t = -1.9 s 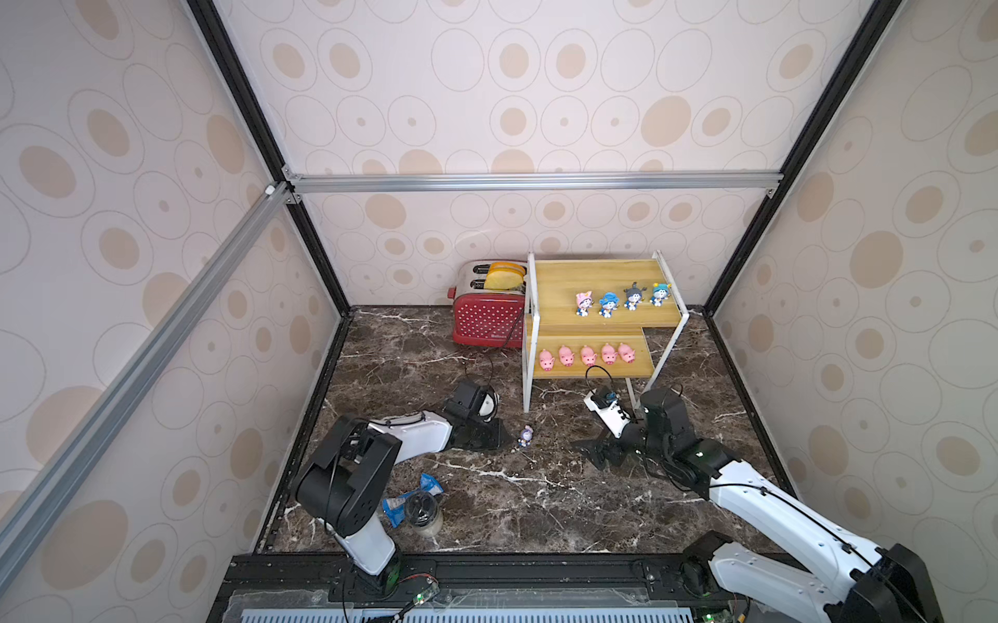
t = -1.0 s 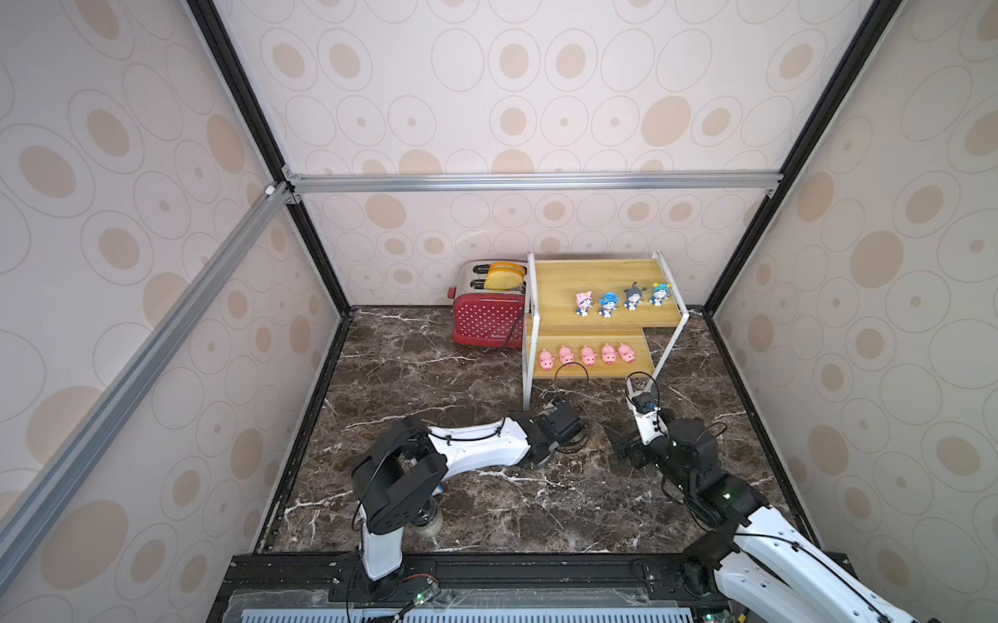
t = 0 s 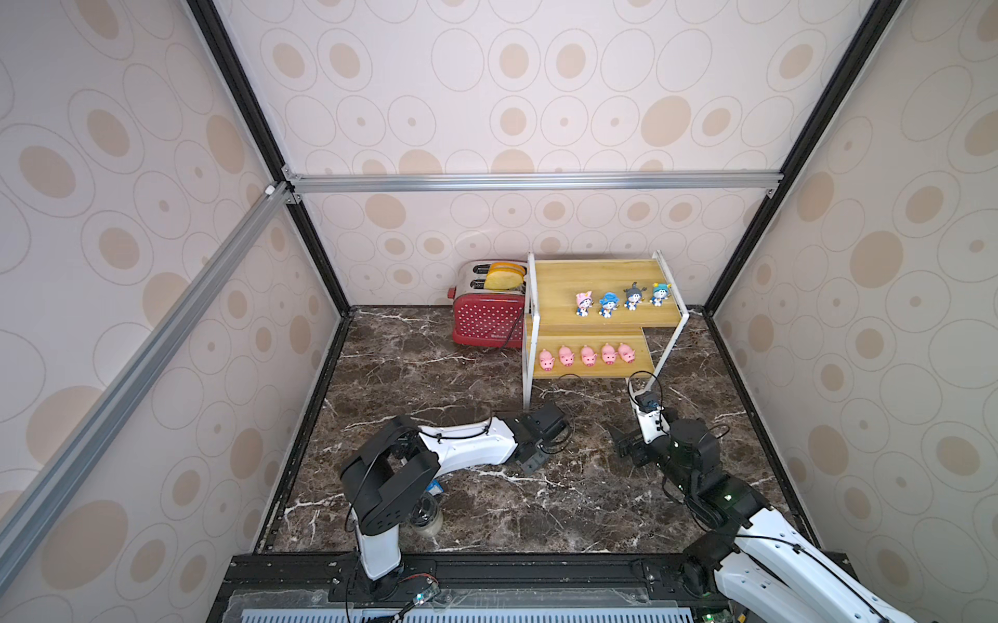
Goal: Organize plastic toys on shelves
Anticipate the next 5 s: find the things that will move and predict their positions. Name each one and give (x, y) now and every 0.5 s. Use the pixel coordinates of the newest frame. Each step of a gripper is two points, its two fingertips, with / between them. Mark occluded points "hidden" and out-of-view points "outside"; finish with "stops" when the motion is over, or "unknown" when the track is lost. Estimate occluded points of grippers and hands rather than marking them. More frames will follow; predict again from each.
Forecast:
purple and white figurine: hidden hidden hidden (515, 472) (515, 472) (515, 472) (516, 472) (518, 452) (522, 403) (527, 351) (554, 305)
robot's left gripper: (523, 451)/(530, 457) (509, 475)/(523, 490) (516, 459)/(535, 468) (508, 456)/(523, 459) (505, 463)/(518, 464) (508, 463)/(521, 465) (510, 464)/(523, 466) (512, 469)/(523, 472) (509, 455)/(519, 459) (528, 342)/(538, 349) (557, 294)/(568, 301)
robot's right gripper: (609, 423)/(645, 410) (610, 423)/(646, 410) (610, 422)/(647, 410) (610, 423)/(646, 411) (609, 424)/(645, 411) (608, 425)/(644, 412) (606, 426)/(642, 413) (597, 433)/(629, 418) (596, 433)/(628, 418) (597, 394)/(631, 369) (594, 375)/(628, 347)

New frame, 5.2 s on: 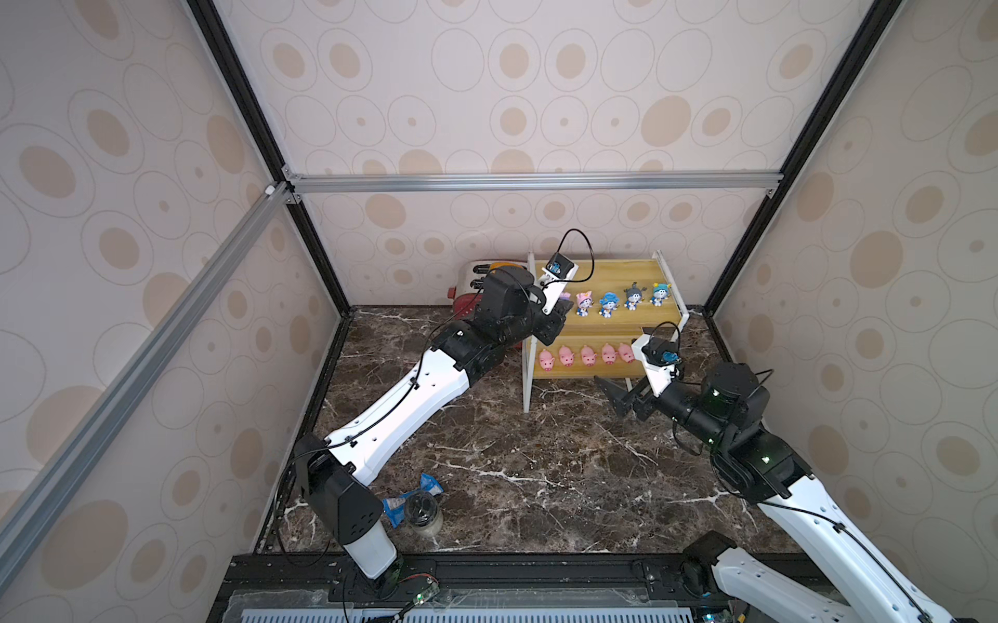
robot's left gripper: (562, 297)/(572, 305) (563, 300)/(573, 308) (561, 297)/(574, 308) (548, 287)/(575, 307) (430, 336)/(474, 345) (369, 410)/(408, 404) (376, 396)/(413, 392) (380, 391)/(416, 389) stops
robot's right gripper: (596, 375)/(631, 346) (601, 379)/(636, 350) (601, 382)/(636, 352) (604, 382)/(641, 352) (644, 407)/(689, 395) (677, 420)/(719, 429) (662, 403)/(700, 409) (660, 389)/(698, 394) (659, 390)/(697, 394) (656, 390)/(694, 393) (657, 401)/(695, 404)

